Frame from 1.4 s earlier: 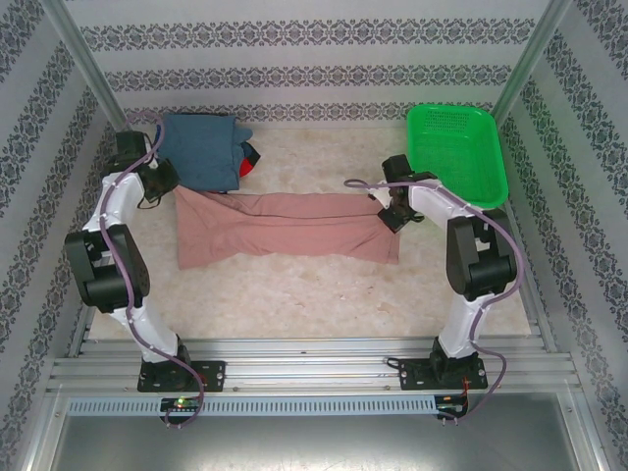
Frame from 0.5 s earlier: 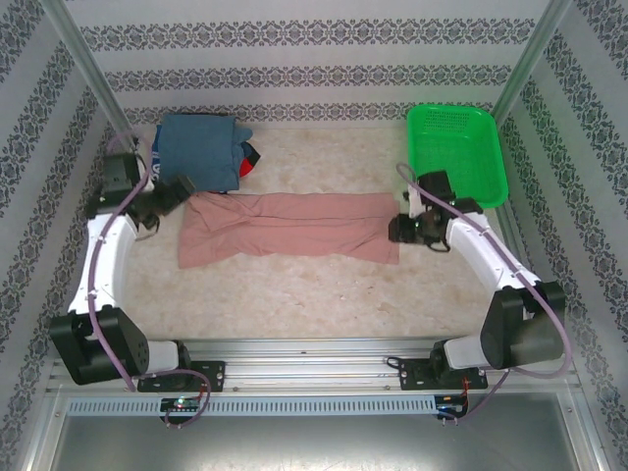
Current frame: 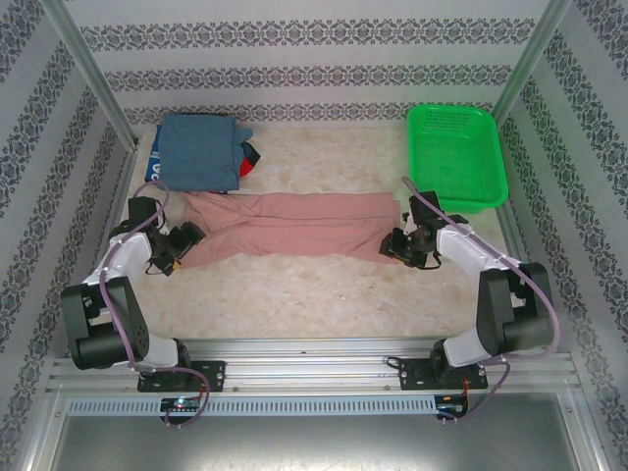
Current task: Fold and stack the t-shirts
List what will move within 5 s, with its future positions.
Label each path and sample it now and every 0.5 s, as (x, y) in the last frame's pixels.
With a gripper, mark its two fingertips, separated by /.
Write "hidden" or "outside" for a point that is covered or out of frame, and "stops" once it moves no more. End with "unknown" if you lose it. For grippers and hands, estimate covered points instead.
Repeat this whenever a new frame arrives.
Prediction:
pink t-shirt: (283, 227) (284, 226) (285, 226) (286, 226) (289, 228) (292, 229) (292, 230) (292, 239) (292, 244) stops
robot's left gripper: (180, 261)/(201, 240) (189, 256)/(201, 242) (193, 252)/(197, 247) (194, 249)/(194, 249) (183, 242)/(183, 242) (178, 242)/(178, 242) (172, 234)/(173, 234) (179, 264)/(179, 264) (180, 271)/(180, 271) stops
robot's right gripper: (383, 253)/(394, 258) (380, 258)/(390, 263) (382, 253)/(388, 256) (386, 257)/(386, 257) (399, 251)/(399, 251) (408, 251)/(409, 251) (412, 244)/(413, 244) (410, 264)/(411, 265) (415, 275)/(423, 279) (401, 275)/(412, 284) (407, 279)/(411, 283)

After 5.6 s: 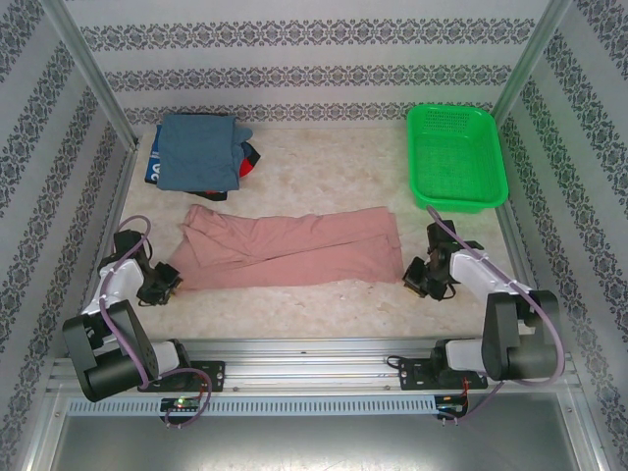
robot's left gripper: (173, 293)/(178, 286) (155, 266)/(173, 245) (192, 271)/(210, 254) (204, 262)/(210, 254) (210, 250)/(210, 250) (219, 213)/(219, 213) (209, 209)/(221, 188) (190, 285)/(205, 264) (194, 276)/(201, 266) (195, 272)/(195, 271) (195, 271)/(196, 270)
robot's right gripper: (409, 288)/(410, 289) (399, 252)/(423, 264) (381, 238)/(409, 246) (377, 236)/(406, 243) (376, 234)/(405, 241) (374, 233)/(403, 241) (377, 259)/(404, 270) (377, 279)/(392, 287) (383, 285)/(394, 290) (394, 281)/(395, 282) (384, 273)/(394, 279)

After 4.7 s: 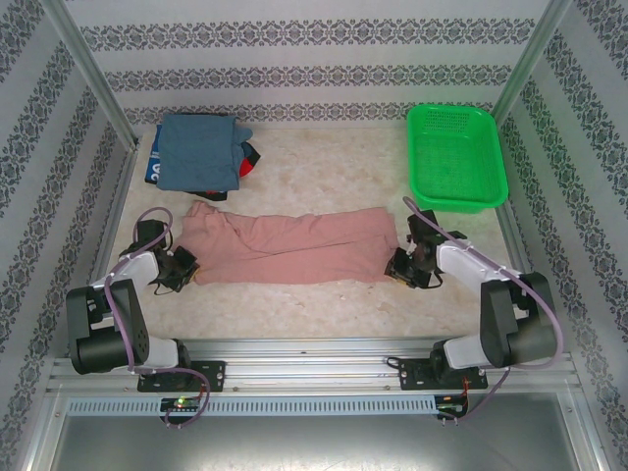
pink t-shirt: (289, 246) (289, 246) (289, 246) (289, 246) (289, 246) (289, 244) (292, 244) (290, 251) (286, 260) (282, 263) (281, 265)
robot's left gripper: (195, 272)/(195, 271) (196, 271)/(197, 270) (196, 271)/(197, 270) (196, 271)/(197, 270) (196, 269)/(196, 269) (193, 260)/(194, 259) (187, 247)/(187, 246) (188, 260)/(188, 260) (182, 279)/(183, 278) stops
robot's right gripper: (389, 275)/(398, 280) (383, 276)/(393, 281) (383, 280)/(393, 285) (385, 280)/(389, 282) (390, 282)/(391, 282) (396, 279)/(397, 279) (409, 272)/(410, 272) (411, 277)/(412, 277) (403, 300)/(403, 300) (391, 265)/(402, 271) (374, 252)/(383, 256)

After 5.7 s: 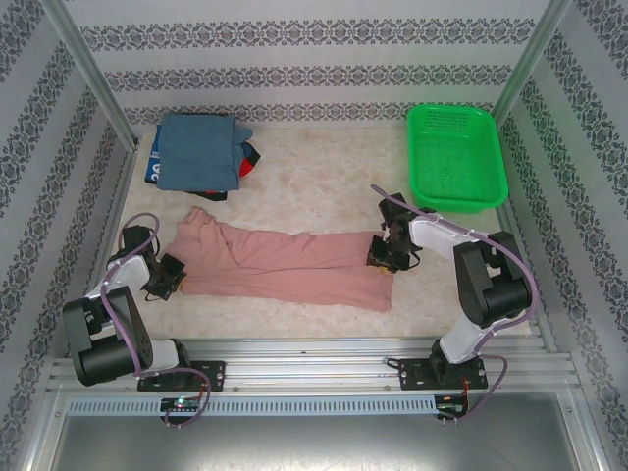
pink t-shirt: (281, 265) (281, 265) (280, 264) (279, 264) (274, 264) (279, 269) (312, 256) (325, 244) (327, 234) stops
robot's left gripper: (181, 280)/(181, 279) (181, 280)/(181, 279) (181, 279)/(181, 278) (177, 269)/(178, 268) (155, 275)/(175, 250) (197, 228)/(211, 220) (249, 197)/(262, 193) (304, 156)/(322, 142) (277, 132)/(299, 120) (265, 182)/(282, 175) (279, 166)/(296, 159)
robot's right gripper: (372, 265)/(380, 268) (383, 260)/(383, 260) (389, 269)/(390, 269) (383, 242)/(400, 247) (346, 235)/(360, 240) (361, 252)/(375, 258) (378, 281)/(394, 288) (375, 284)/(394, 294) (360, 236)/(381, 241) (348, 248)/(363, 250) (336, 278)/(350, 281)

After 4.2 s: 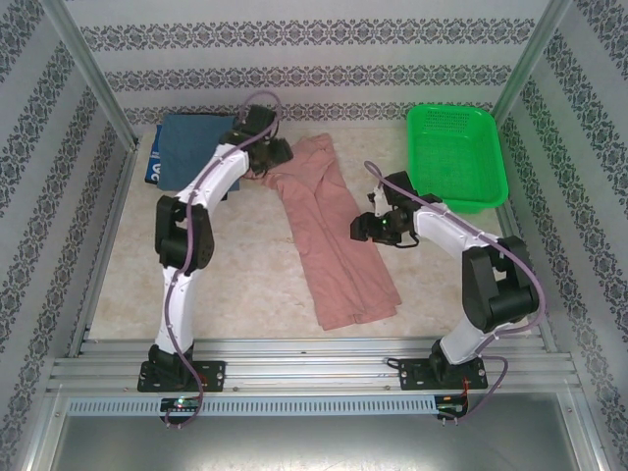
robot's left gripper: (266, 164)/(284, 156) (272, 170)/(289, 164) (288, 159)/(307, 150) (289, 137)/(312, 122) (261, 277)/(285, 263) (262, 300)/(283, 282) (276, 304)/(296, 289) (278, 319)/(298, 306) (282, 318)/(298, 308) (300, 306)/(302, 305) (302, 303)/(303, 302)
robot's right gripper: (353, 235)/(370, 238) (349, 268)/(363, 271) (327, 282)/(341, 285) (349, 272)/(367, 278) (362, 313)/(380, 321) (359, 316)/(377, 325) (357, 315)/(376, 324) (357, 315)/(376, 324) (355, 315)/(372, 322) (342, 298)/(348, 300) (344, 302)/(358, 308)

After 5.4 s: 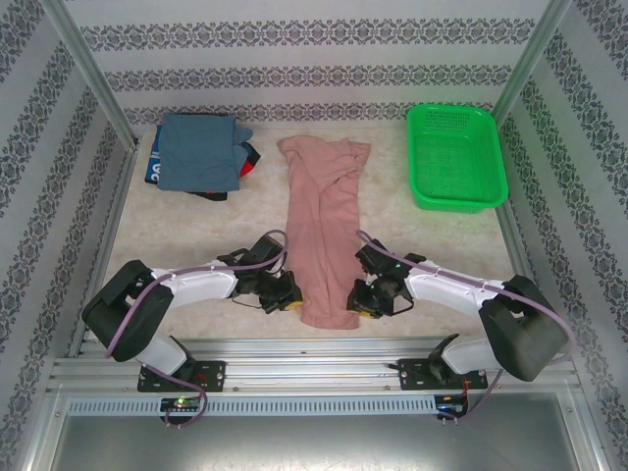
pink t-shirt: (323, 228) (324, 222) (323, 205) (321, 198) (321, 194) stops
robot's left gripper: (301, 303)/(302, 303) (305, 287)/(306, 287) (287, 253)/(288, 252) (288, 224)/(289, 223) (292, 206)/(293, 205) (293, 201)/(293, 201) (286, 174)/(301, 154) (262, 216)/(282, 198) (278, 255)/(292, 243) (282, 246)/(292, 236) (286, 233)/(286, 233)
robot's right gripper: (351, 310)/(360, 313) (364, 300)/(365, 300) (360, 252)/(361, 253) (356, 221)/(356, 222) (356, 205)/(356, 205) (356, 201)/(356, 202) (354, 168)/(363, 178) (349, 216)/(361, 225) (343, 248)/(354, 257) (342, 245)/(353, 253) (350, 239)/(351, 240)

